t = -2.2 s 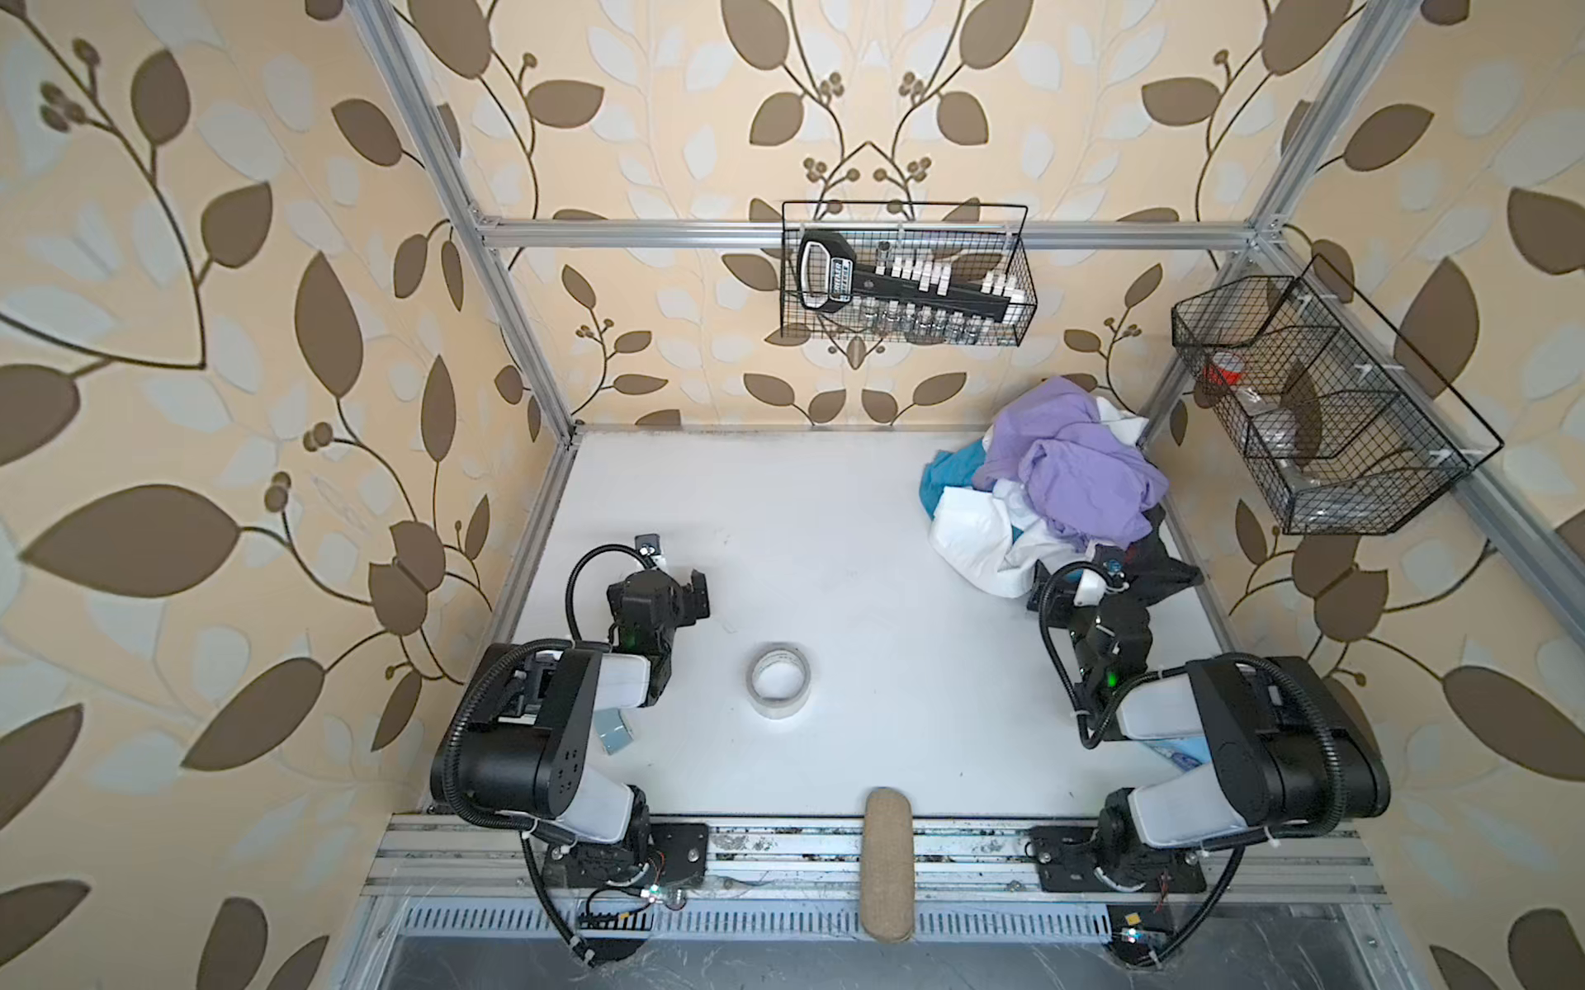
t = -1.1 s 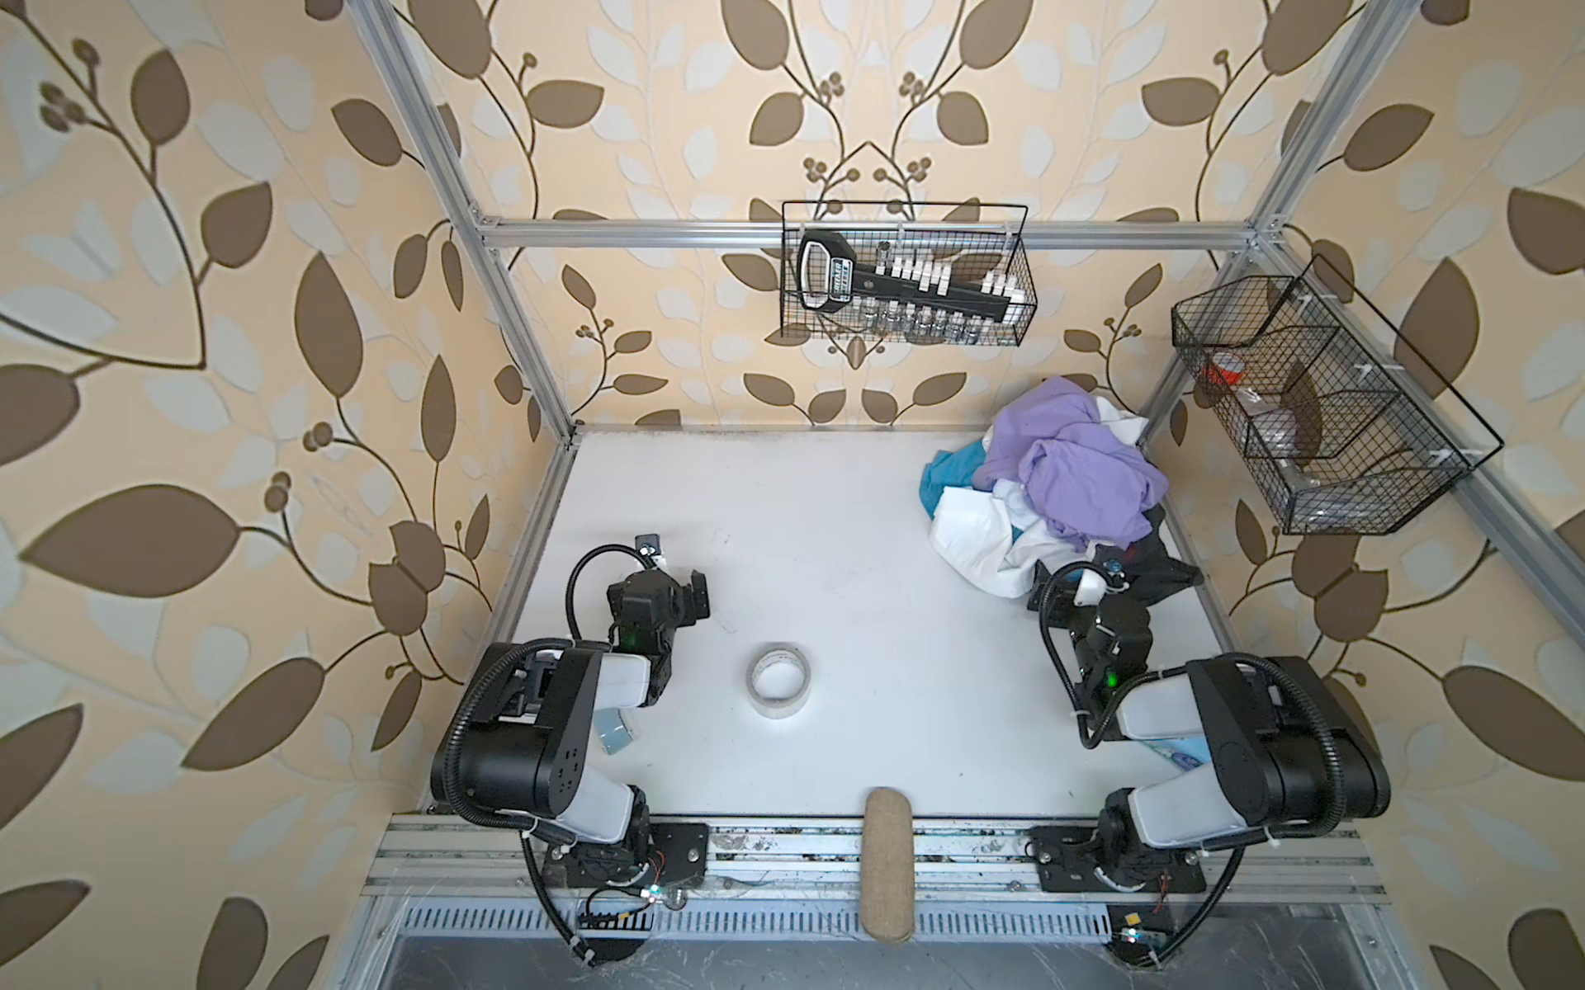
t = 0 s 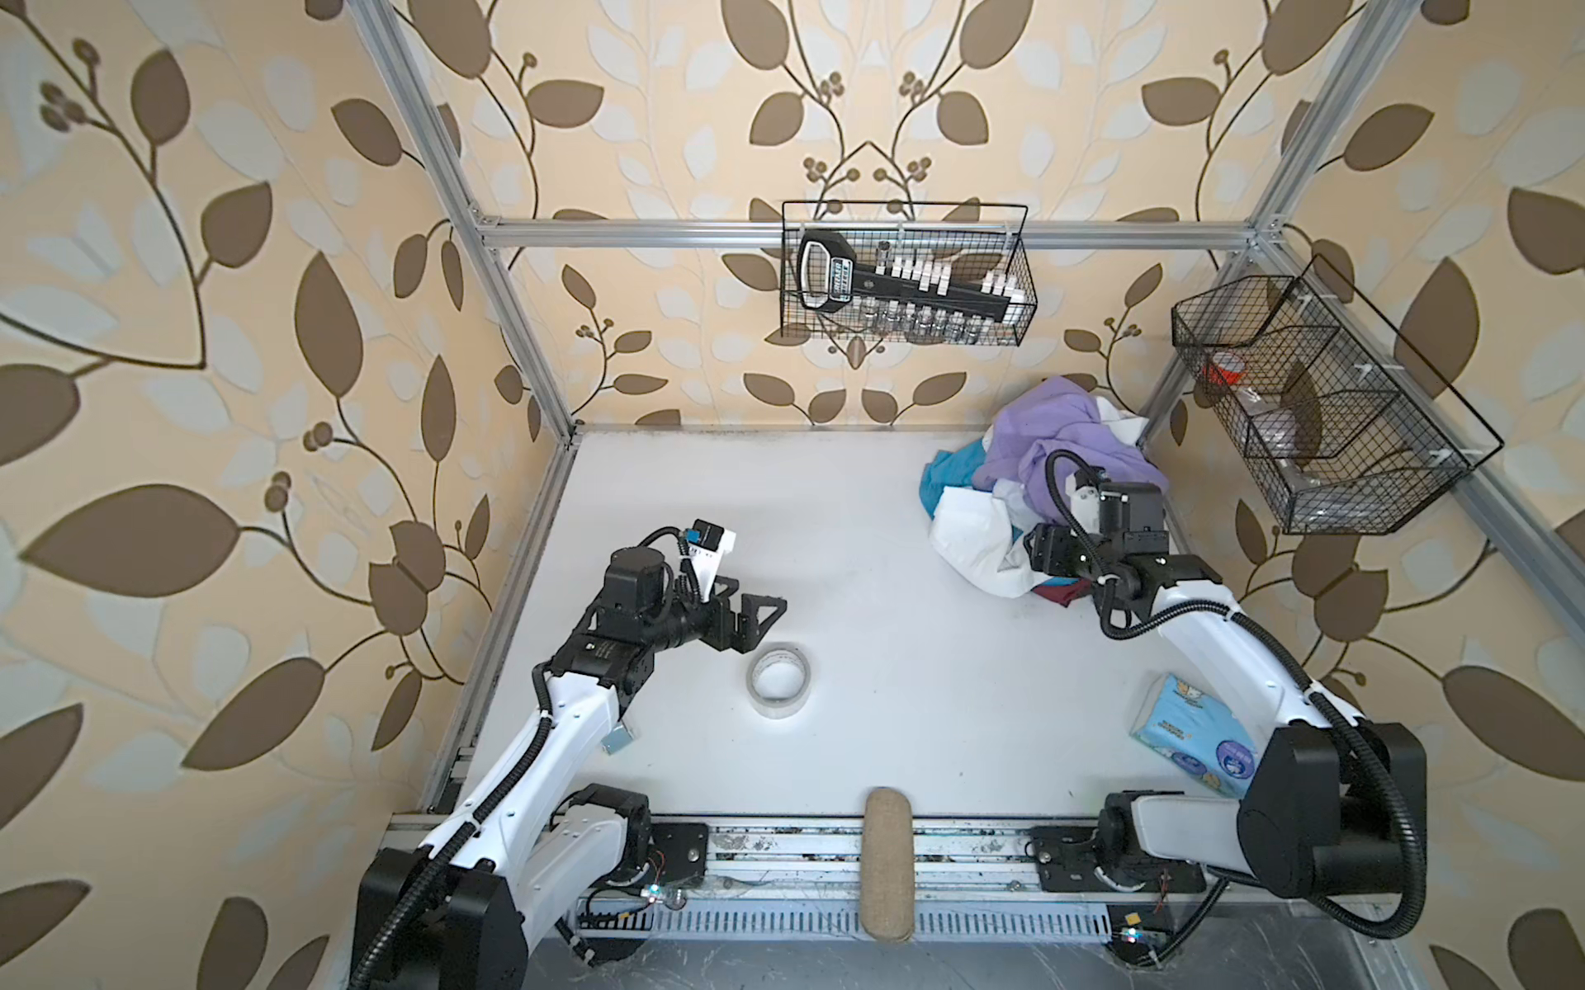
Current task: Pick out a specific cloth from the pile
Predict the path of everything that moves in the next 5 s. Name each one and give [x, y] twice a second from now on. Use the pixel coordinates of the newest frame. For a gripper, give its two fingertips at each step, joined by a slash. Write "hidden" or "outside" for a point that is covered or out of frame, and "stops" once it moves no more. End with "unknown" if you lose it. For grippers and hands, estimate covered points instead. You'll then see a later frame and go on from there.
white cloth: [1023, 507] [1023, 507] [1023, 505] [1023, 500] [1048, 493] [1072, 473] [1059, 481] [1034, 494] [1012, 508] stops
purple cloth: [1072, 463] [1072, 463] [1071, 461] [1070, 458] [1058, 445] [951, 530] [937, 532] stops
right gripper: [1023, 544]/[1055, 517] [1017, 550]/[1041, 525] [1021, 543]/[1037, 524] [1030, 527]/[1040, 515] [1072, 470]/[1082, 458] [1144, 458]/[1154, 445] [1130, 436]/[1150, 395] [1074, 446]/[1094, 400] [1031, 476]/[1040, 446] [1024, 500]/[1032, 471] [1029, 519]/[1036, 496]

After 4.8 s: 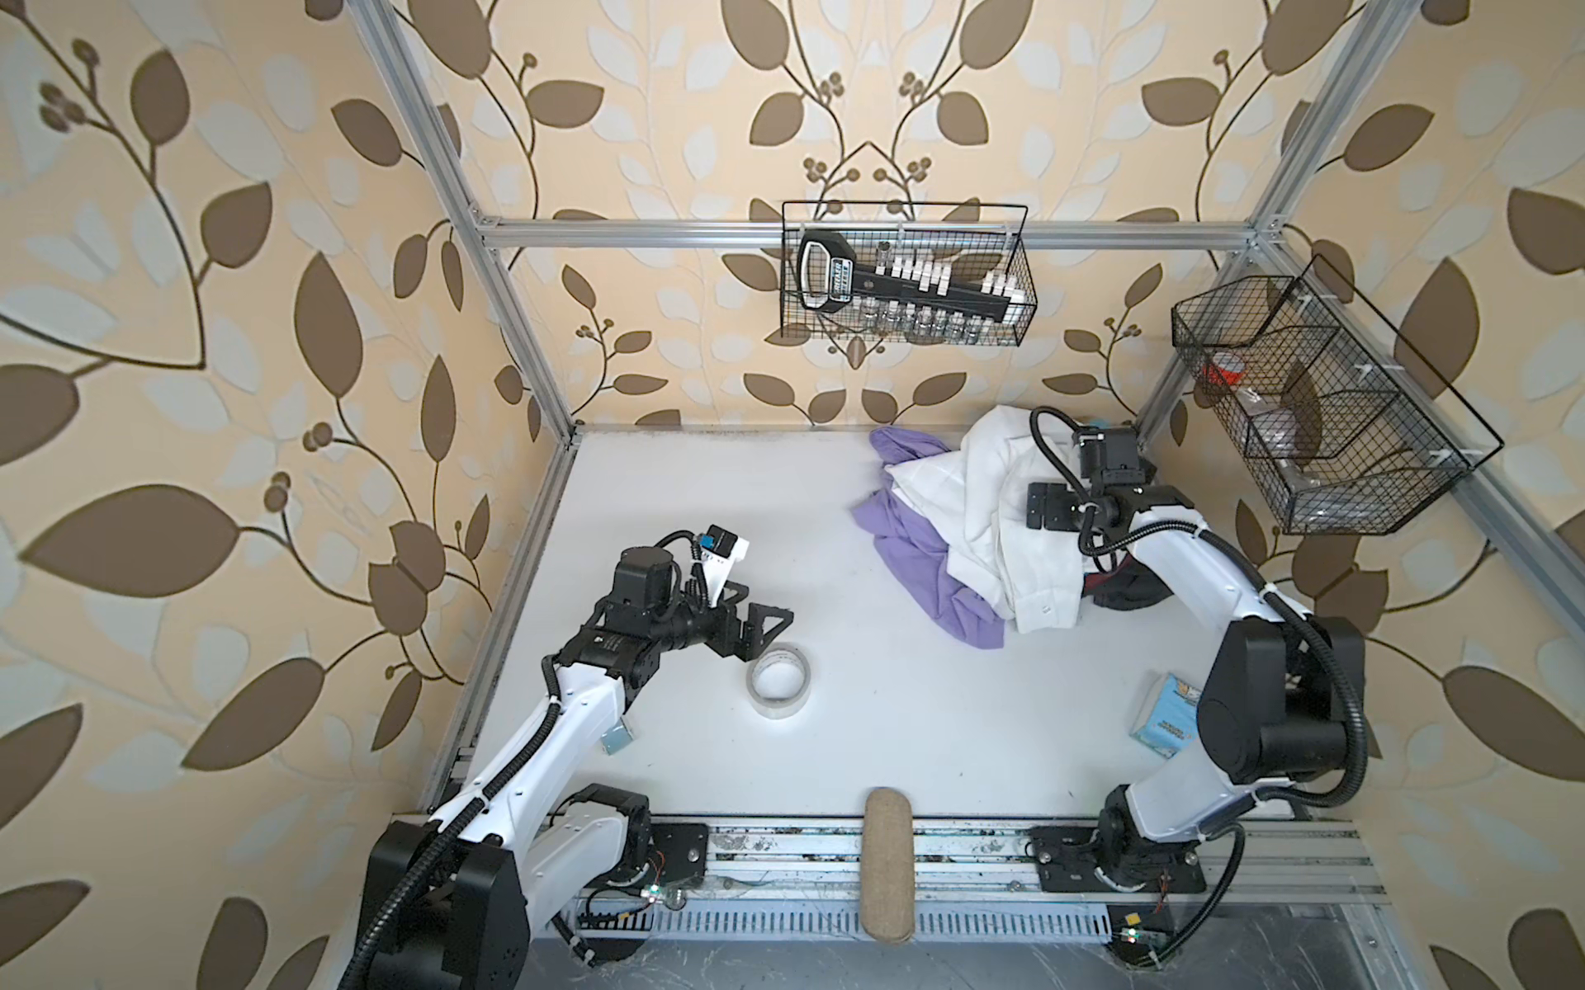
white cloth: [1013, 510] [1013, 512] [1040, 485] [994, 418] [931, 348] [869, 348] [805, 451] [791, 513] [774, 522] [726, 515] [712, 511]
right gripper: [1028, 515]/[1035, 488] [1030, 527]/[1038, 512] [1082, 483]/[1092, 470] [1037, 412]/[1046, 400] [972, 342]/[982, 329] [904, 339]/[913, 326] [830, 436]/[836, 424] [813, 504]/[818, 494] [780, 528]/[785, 518] [724, 534]/[727, 524] [705, 540]/[702, 521]

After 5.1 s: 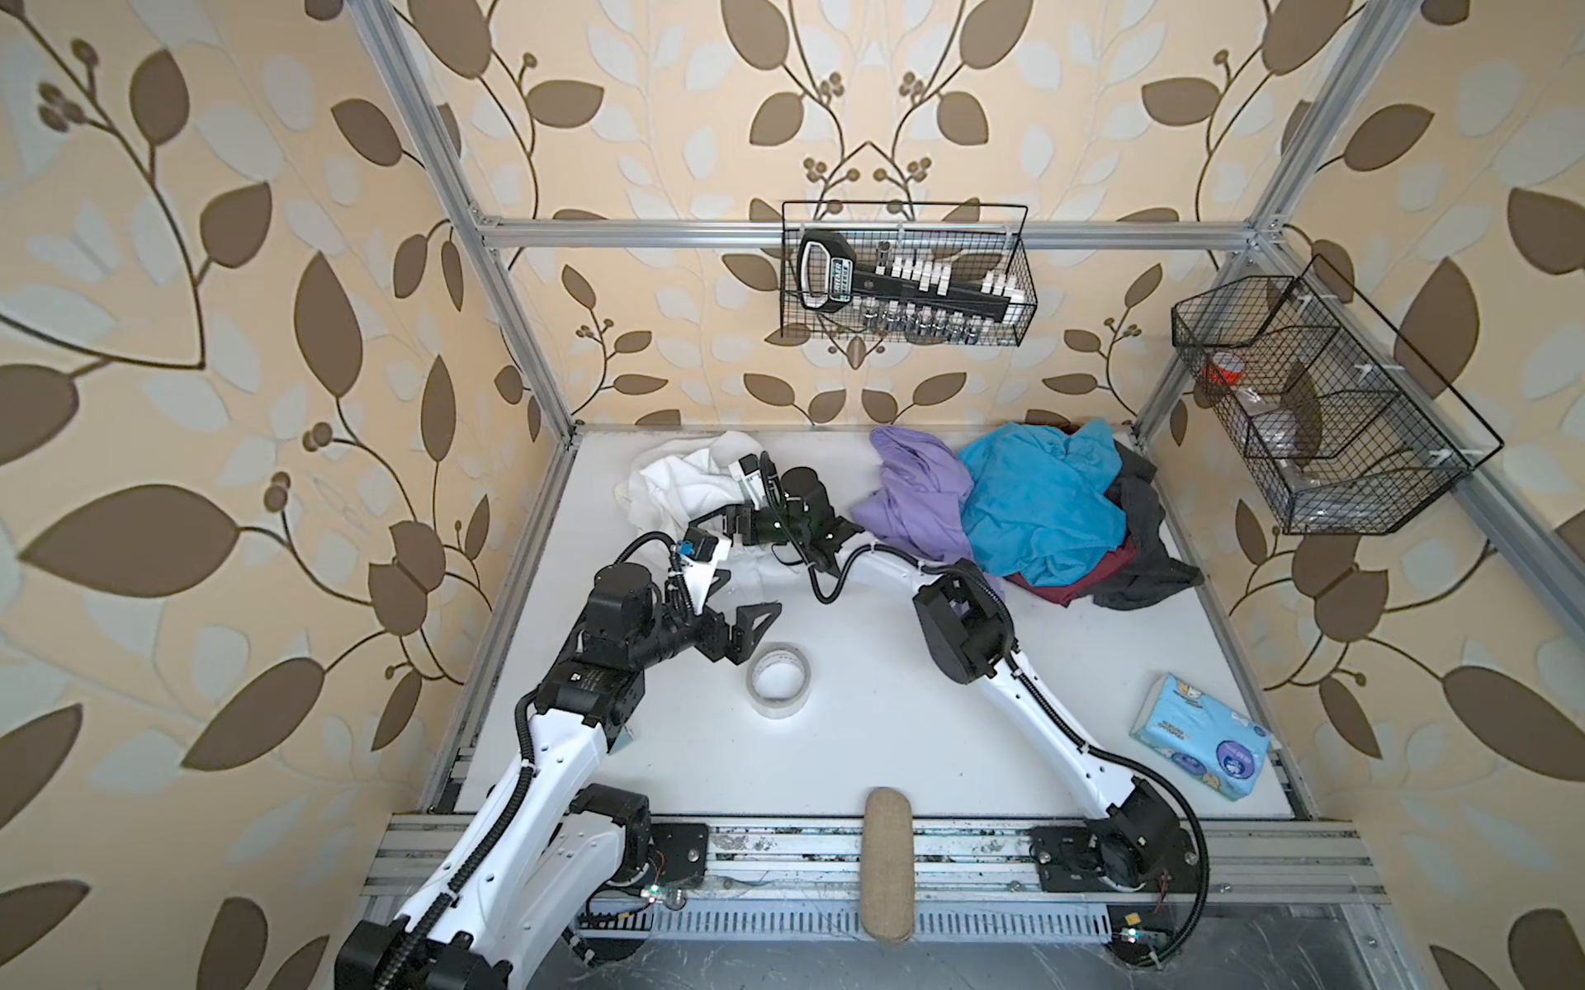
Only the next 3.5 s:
left gripper: [731, 572]/[783, 606] [728, 570]/[780, 607] [719, 581]/[775, 603] [693, 594]/[758, 591] [648, 590]/[725, 580] [611, 587]/[698, 572] stops
right gripper: [701, 542]/[696, 520] [699, 512]/[742, 525] [817, 504]/[860, 521] [1002, 533]/[1043, 547] [1026, 543]/[1091, 555] [1045, 553]/[1129, 563] stops

